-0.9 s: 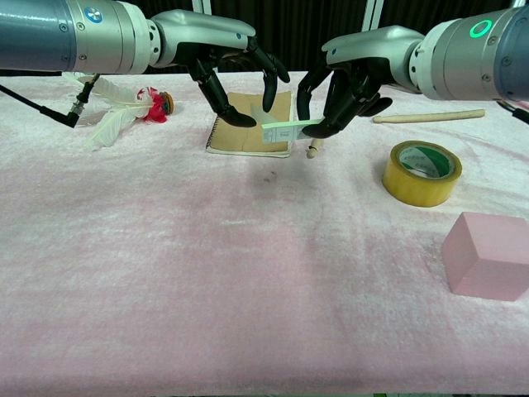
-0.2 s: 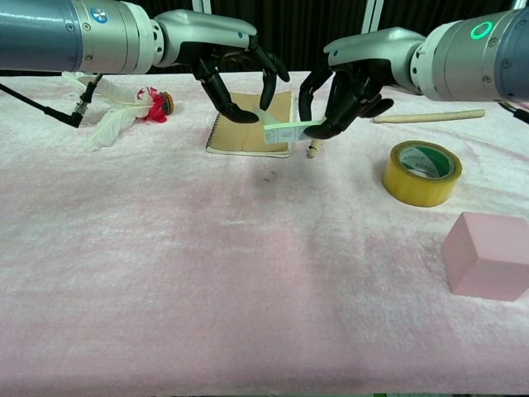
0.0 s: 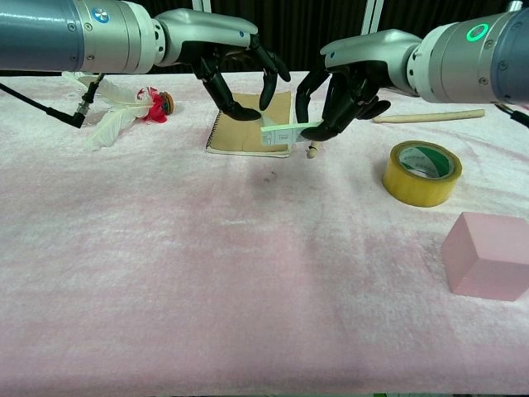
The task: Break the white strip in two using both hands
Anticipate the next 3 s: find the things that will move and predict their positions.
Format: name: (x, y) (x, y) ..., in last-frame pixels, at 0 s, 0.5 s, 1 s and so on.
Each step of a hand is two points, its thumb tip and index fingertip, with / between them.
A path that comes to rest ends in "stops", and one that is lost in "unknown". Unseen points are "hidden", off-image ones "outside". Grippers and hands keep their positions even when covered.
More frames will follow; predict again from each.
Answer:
pale green sticky note pad: (290, 133) (289, 135) (291, 132) (329, 127) (350, 150) (345, 190) (345, 219)
pale green paper strip: (268, 121) (265, 120) (268, 119) (236, 113) (185, 144) (198, 188) (207, 216)
left robot hand: (259, 116)/(262, 108) (257, 120)/(259, 111) (259, 117)/(259, 111) (223, 109)/(224, 104) (174, 141)/(175, 135) (187, 184)/(189, 178) (197, 209)/(224, 165)
right robot hand: (303, 133)/(303, 122) (302, 135)/(302, 124) (304, 133)/(304, 122) (341, 128)/(341, 117) (360, 152)/(360, 142) (353, 192)/(353, 182) (359, 218)/(344, 176)

